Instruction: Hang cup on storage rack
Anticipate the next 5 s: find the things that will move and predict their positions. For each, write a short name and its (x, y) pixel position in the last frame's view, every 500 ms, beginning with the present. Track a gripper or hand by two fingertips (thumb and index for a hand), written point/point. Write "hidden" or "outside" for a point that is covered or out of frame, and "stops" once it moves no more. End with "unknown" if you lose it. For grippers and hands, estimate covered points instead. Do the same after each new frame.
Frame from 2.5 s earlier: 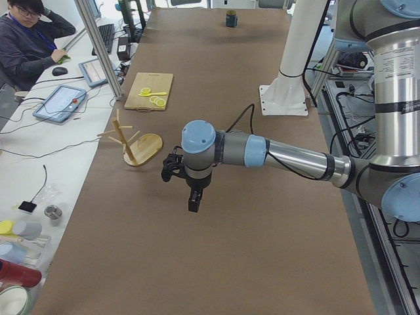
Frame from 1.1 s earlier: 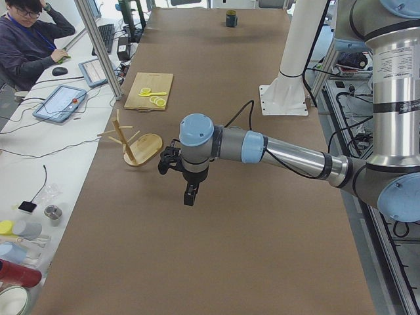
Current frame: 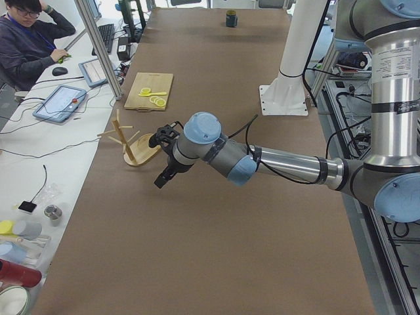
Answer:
dark teal cup with yellow interior: (231, 18) (231, 18) (231, 18) (231, 18) (231, 18) (231, 18) (231, 18) (231, 18) (230, 18) (222, 19) (212, 20)
robot's right gripper: (225, 1)/outside (230, 6)/(229, 1) (233, 10)/(232, 6) (231, 11)/(231, 7) (229, 10)/(229, 7) (230, 11)/(230, 8) (231, 12)/(230, 9) (231, 13)/(231, 11) (230, 13)/(230, 12) (223, 11)/(223, 11) (211, 10)/(211, 10)

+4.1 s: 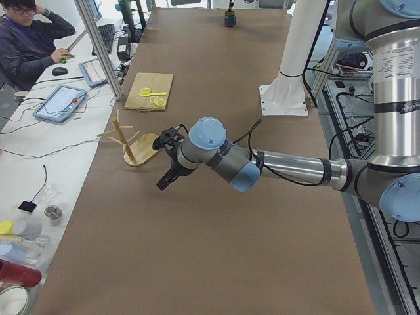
dark teal cup with yellow interior: (230, 18) (220, 19) (210, 20) (200, 20) (200, 37) (200, 54) (197, 69) (193, 83) (190, 97) (192, 101) (193, 104)
robot's right gripper: (230, 13)/(229, 12) (221, 11)/(221, 11) (210, 10)/(210, 10) (203, 15)/(204, 15) (197, 27)/(197, 27) (203, 47)/(203, 47) (199, 64)/(200, 64) (190, 79)/(191, 79) (194, 90)/(194, 90) (197, 94)/(197, 94) (197, 96)/(197, 95)

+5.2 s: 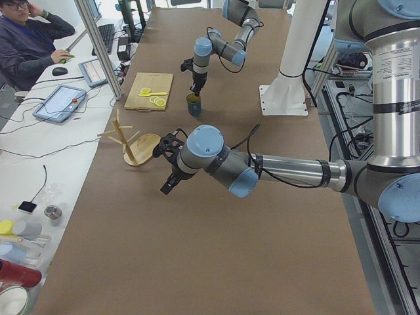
robot's left gripper: (166, 189)/(181, 171) (166, 189)/(181, 171) (166, 188)/(181, 169) (170, 172)/(181, 153) (174, 156)/(183, 138) (180, 143)/(189, 129) (190, 132)/(198, 119) (198, 124)/(206, 114) (198, 116)/(204, 106) (194, 118)/(200, 109) (193, 119)/(198, 111)
robot's right gripper: (197, 96)/(197, 96) (195, 98)/(199, 94) (187, 89)/(196, 81) (182, 66)/(189, 59) (179, 52)/(184, 44) (183, 38)/(185, 30) (192, 23)/(192, 15) (201, 15)/(200, 8) stops

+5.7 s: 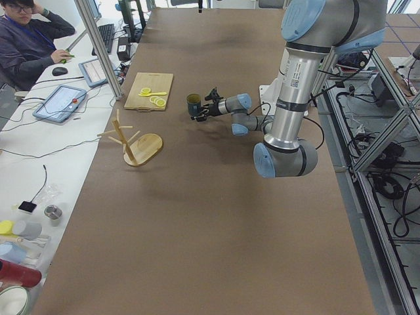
dark teal cup with yellow interior: (194, 105) (195, 105) (196, 106) (197, 104) (195, 97) (193, 90) (186, 84) (175, 81) (164, 77) (147, 85) (133, 93)
robot's left gripper: (191, 118)/(196, 112) (191, 118)/(194, 113) (192, 118)/(195, 114) (193, 115)/(194, 114) (193, 111)/(193, 111) (191, 104)/(191, 104) (191, 94)/(191, 93) (187, 87)/(187, 86) (176, 83)/(176, 83) (158, 90)/(157, 90) (144, 97)/(143, 97)

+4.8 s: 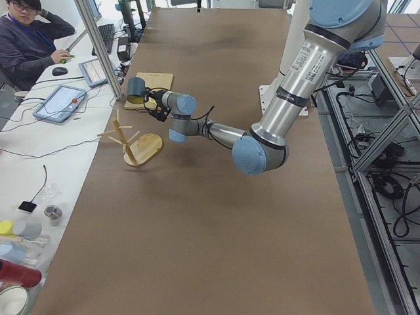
dark teal cup with yellow interior: (136, 91) (130, 96) (124, 99) (120, 99) (119, 103) (118, 107) (119, 110) (120, 113) (121, 116) (120, 117) (118, 117)
human hand on the left: (36, 14)/(33, 10) (36, 14)/(33, 9) (35, 14)/(32, 9) (34, 13)/(32, 8) (35, 12)/(32, 7) (36, 13)/(33, 8) (43, 23)/(42, 21) (50, 33)/(51, 34) (57, 43)/(59, 47) (59, 44)/(62, 47) (60, 45)/(64, 48)
human hand on the right: (67, 52)/(71, 55) (67, 52)/(71, 55) (67, 52)/(71, 55) (67, 52)/(71, 55) (67, 51)/(71, 55) (66, 51)/(70, 55) (62, 50)/(64, 55) (59, 50)/(58, 56) stops
robot's left gripper: (148, 95)/(147, 94) (140, 100)/(140, 99) (136, 100)/(135, 100) (131, 101)/(130, 101) (129, 106)/(128, 105) (131, 109)/(130, 109) (133, 114)/(132, 114) (134, 116)/(133, 116) (134, 118)/(133, 118) (142, 121)/(128, 116) (146, 120)/(131, 115)

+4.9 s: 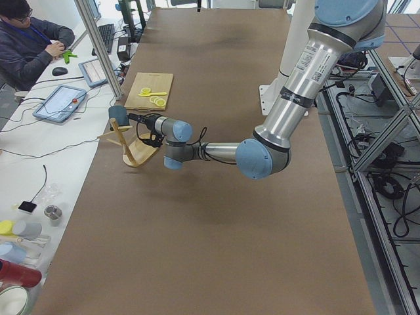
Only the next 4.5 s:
robot's left gripper: (145, 120)/(130, 115) (153, 112)/(139, 105) (172, 109)/(161, 97) (184, 116)/(179, 98) (176, 128)/(175, 108) (169, 149)/(174, 129) (156, 179)/(166, 159) (150, 206)/(162, 187) (160, 224)/(171, 203) (174, 229)/(183, 207)
robot's right gripper: (199, 13)/(198, 6) (199, 13)/(198, 6) (199, 13)/(199, 6) (201, 12)/(201, 5) (208, 8)/(209, 1) (215, 7)/outside stops

